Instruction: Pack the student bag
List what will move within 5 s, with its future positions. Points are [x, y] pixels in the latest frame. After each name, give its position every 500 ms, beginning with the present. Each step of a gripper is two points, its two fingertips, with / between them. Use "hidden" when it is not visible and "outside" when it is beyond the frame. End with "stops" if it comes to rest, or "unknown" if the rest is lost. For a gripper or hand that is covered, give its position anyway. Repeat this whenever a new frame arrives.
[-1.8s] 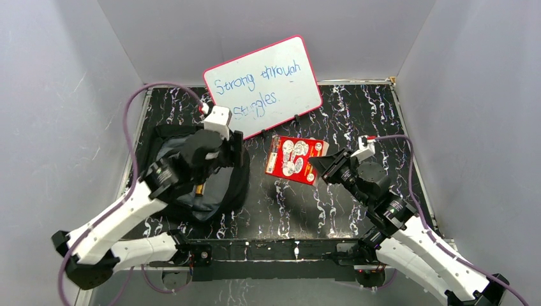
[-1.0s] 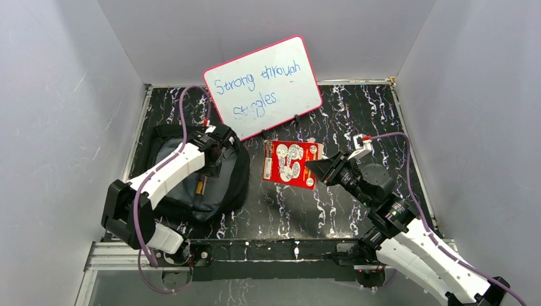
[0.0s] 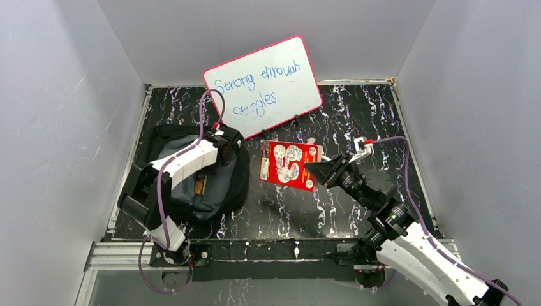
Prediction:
black backpack: [195, 173] [202, 168] [205, 167] [208, 165] stops
red book: [290, 165] [269, 158] [245, 156] [224, 155] [211, 156] [203, 157] [201, 162] [204, 173] [207, 181] stops
left gripper: [216, 172]/[212, 172] [211, 161]/[207, 160] [210, 158]/[206, 157] [210, 155]/[206, 154] [210, 154]/[206, 153] [210, 155]/[206, 154] [211, 156]/[207, 155] [214, 158]/[208, 157] [225, 158]/[216, 157] [221, 157]/[210, 160] [195, 159]/[185, 167]
right gripper: [304, 164]/[306, 167] [285, 155]/[286, 158] [261, 151]/[262, 155] [238, 151]/[240, 155] [224, 153]/[226, 156] [216, 155]/[218, 159] [213, 156]/[216, 162] [220, 151]/[222, 160] [234, 153]/[239, 164] [257, 161]/[266, 175] [270, 166]/[278, 182]

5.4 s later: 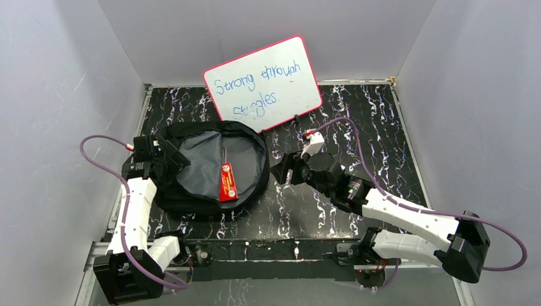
left gripper: [189, 163]/[180, 170] [179, 163]/[177, 166] [228, 155]/[225, 157] [251, 157]/[242, 159] [226, 159]/[215, 164] [211, 152]/[201, 158] [212, 143]/[203, 150] [212, 140]/[204, 146] [210, 141]/[206, 144] [208, 142]/[205, 144] [208, 145]/[205, 147]
right gripper: [270, 169]/[281, 184] [272, 170]/[283, 185] [285, 168]/[294, 184] [291, 169]/[299, 185] [291, 167]/[294, 182] [283, 173]/[287, 189] [275, 174]/[280, 189] [270, 171]/[274, 187] [255, 157]/[259, 173] [234, 136]/[240, 150] [241, 119]/[250, 133]

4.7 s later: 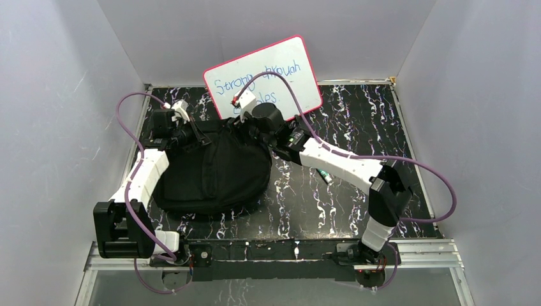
black backpack: [211, 167] [210, 169] [210, 173] [210, 175] stops
left gripper: [207, 143]/[205, 145] [208, 148]/[205, 150] [207, 155]/[204, 157] [205, 158]/[203, 160] [205, 158]/[203, 160] [205, 158]/[203, 160] [206, 158]/[203, 160] [206, 158]/[203, 159] [203, 156]/[200, 158] [198, 153]/[195, 155] [196, 152]/[193, 153]
right gripper: [225, 126]/[233, 139] [237, 121]/[246, 133] [224, 131]/[232, 137] [211, 152]/[218, 154] [210, 153]/[216, 155] [210, 153]/[214, 155] [214, 150]/[217, 151] [229, 134]/[232, 135] [242, 135]/[244, 137] [255, 138]/[256, 140] [267, 147]/[269, 149]

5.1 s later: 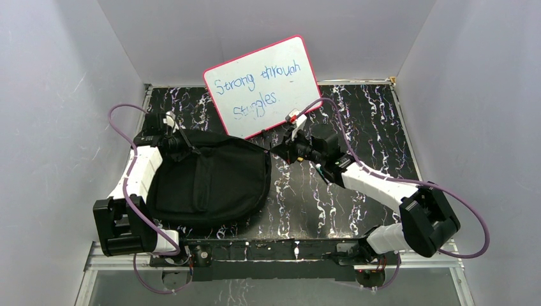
left gripper: [195, 151]/[193, 153] [221, 149]/[214, 152] [246, 146]/[235, 150] [272, 144]/[257, 149] [271, 145]/[258, 149] [268, 146]/[260, 149] [266, 147]/[263, 149] [264, 152]/[262, 153] [263, 156]/[260, 157] stops
right gripper: [270, 150]/[272, 151] [269, 149]/[271, 150] [268, 148]/[269, 150] [266, 147]/[268, 149] [266, 147]/[268, 149] [266, 147]/[268, 149] [265, 147]/[267, 152] [265, 139]/[274, 145] [265, 133]/[281, 137] [260, 140]/[273, 144] [255, 144]/[264, 148]

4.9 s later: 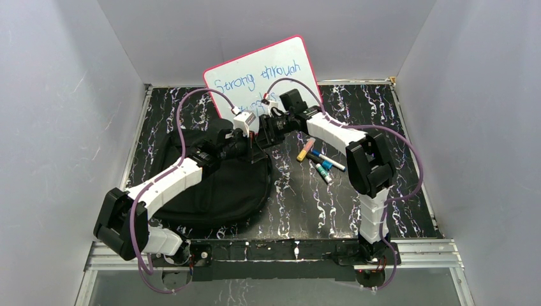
left gripper: [263, 156]/[260, 158] [264, 158]/[261, 160] [265, 165]/[263, 166] [263, 173]/[260, 175] [257, 179]/[255, 180] [258, 179]/[255, 180] [264, 163]/[261, 165] [266, 146]/[263, 148] [265, 142]/[263, 144] stops
right gripper: [255, 144]/[265, 148] [257, 143]/[261, 146] [257, 141]/[260, 143] [257, 140]/[259, 141] [258, 138]/[260, 140] [262, 134]/[268, 138] [278, 146]/[290, 151] [273, 167]/[287, 172] [264, 175]/[277, 179] [261, 178]/[272, 181] [265, 181]/[269, 183]

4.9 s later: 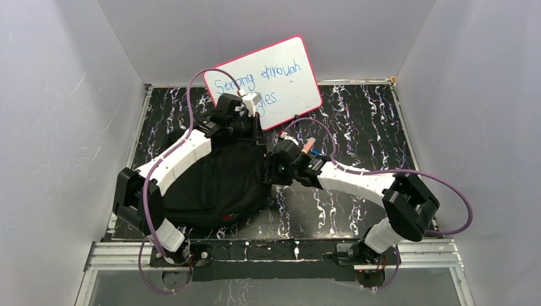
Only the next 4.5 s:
right gripper: [262, 181]/[267, 183] [272, 182]/[275, 184] [272, 183]/[277, 185] [267, 187]/[275, 189] [260, 192]/[271, 193] [251, 193]/[263, 193] [248, 191]/[259, 192] [252, 189]/[264, 190] [260, 171]/[273, 174] [269, 152]/[283, 157]

